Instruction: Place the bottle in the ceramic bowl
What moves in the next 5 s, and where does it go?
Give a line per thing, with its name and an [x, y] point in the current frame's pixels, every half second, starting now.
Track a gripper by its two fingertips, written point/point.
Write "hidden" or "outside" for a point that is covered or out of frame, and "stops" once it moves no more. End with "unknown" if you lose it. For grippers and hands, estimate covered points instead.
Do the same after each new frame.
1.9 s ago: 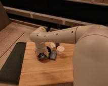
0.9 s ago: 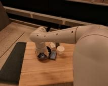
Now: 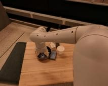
robot's right gripper: [38, 57]/[48, 56] [40, 51]/[50, 49] [42, 45]/[52, 43] [45, 43]/[54, 42] [50, 40]/[59, 40] [51, 41]/[60, 40] [54, 40]/[62, 39] [52, 42]/[59, 40] [49, 42]/[56, 40] [48, 43]/[55, 41] [48, 43]/[55, 40]

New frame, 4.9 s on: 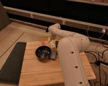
small white-capped bottle: [52, 45] [52, 45] hidden hidden hidden hidden [43, 46] [43, 47] [42, 48] [42, 50] [42, 51]
robot's right gripper: [49, 43]/[56, 40] [48, 44]/[55, 42] [49, 45]/[53, 43] [51, 42]/[51, 42] [50, 38]/[50, 37] [44, 41]/[44, 41] [42, 44]/[43, 44] [42, 44]/[42, 44] [40, 46]/[41, 46] [40, 49]/[42, 48] [37, 51]/[44, 47]

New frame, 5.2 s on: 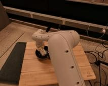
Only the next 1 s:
robot's right gripper: [37, 51]/[44, 47] [37, 52]/[44, 47] [34, 51]/[42, 46]

